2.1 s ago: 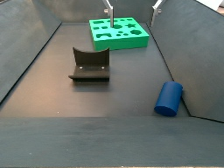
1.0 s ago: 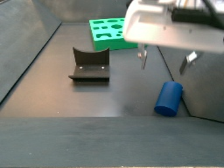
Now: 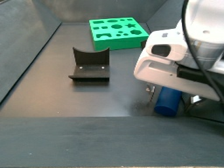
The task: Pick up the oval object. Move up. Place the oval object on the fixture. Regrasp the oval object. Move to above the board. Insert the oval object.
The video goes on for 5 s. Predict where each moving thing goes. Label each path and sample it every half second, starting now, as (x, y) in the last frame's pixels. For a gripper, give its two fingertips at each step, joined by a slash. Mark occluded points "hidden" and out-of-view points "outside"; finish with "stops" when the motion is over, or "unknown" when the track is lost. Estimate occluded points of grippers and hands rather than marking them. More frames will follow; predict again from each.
blue oval peg: (169, 99) (167, 98) (166, 97) (166, 96) (171, 87) (179, 71) (187, 54) (187, 37) (155, 24) (134, 16) (121, 14)
gripper: (152, 100)/(183, 109) (154, 104)/(173, 110) (155, 103)/(168, 107) (157, 102)/(171, 106) (160, 95)/(175, 99) (164, 83)/(180, 88) (171, 67)/(189, 71) (171, 44)/(191, 48) (144, 31)/(160, 32) (125, 24)/(139, 25) (113, 21)/(127, 22)

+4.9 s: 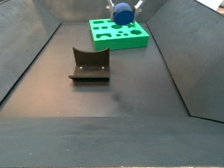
blue oval peg: (124, 14) (112, 14) (98, 15) (89, 23) (90, 42) (91, 58) (92, 60) stops
gripper: (116, 20)/(128, 22) (104, 22)/(118, 22) (90, 22)/(105, 21) (83, 31)/(97, 30) (85, 53)/(97, 53) (85, 68)/(96, 68) (78, 67)/(102, 67) (74, 53)/(101, 53) (71, 36)/(100, 36) (73, 7)/(103, 5) (74, 6)/(103, 4)

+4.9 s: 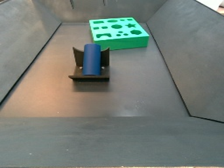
gripper: (74, 6)/(103, 4) (73, 8)/(103, 5) (74, 7)/(104, 5) (74, 6)/(105, 4) (77, 5)/(108, 3) stops

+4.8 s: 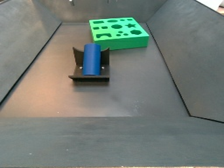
blue oval peg: (92, 60) (92, 60) (92, 60) (92, 60) (92, 59) (90, 53) (84, 35) (78, 15) hidden hidden hidden
gripper: (75, 4)/(107, 2) (77, 15)/(108, 13) (79, 36)/(107, 33) (80, 50)/(106, 48) (80, 58)/(105, 56) (84, 52)/(96, 51) (78, 33)/(91, 32) (72, 11)/(86, 9) outside outside outside

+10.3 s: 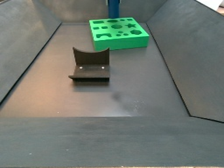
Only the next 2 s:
blue oval peg: (113, 7) (111, 10) (111, 10) (112, 11) (111, 13)
gripper: (109, 3)/(117, 2) (106, 7)/(113, 6) (106, 7)/(114, 6) (108, 8)/(116, 7) (106, 11)/(114, 10)

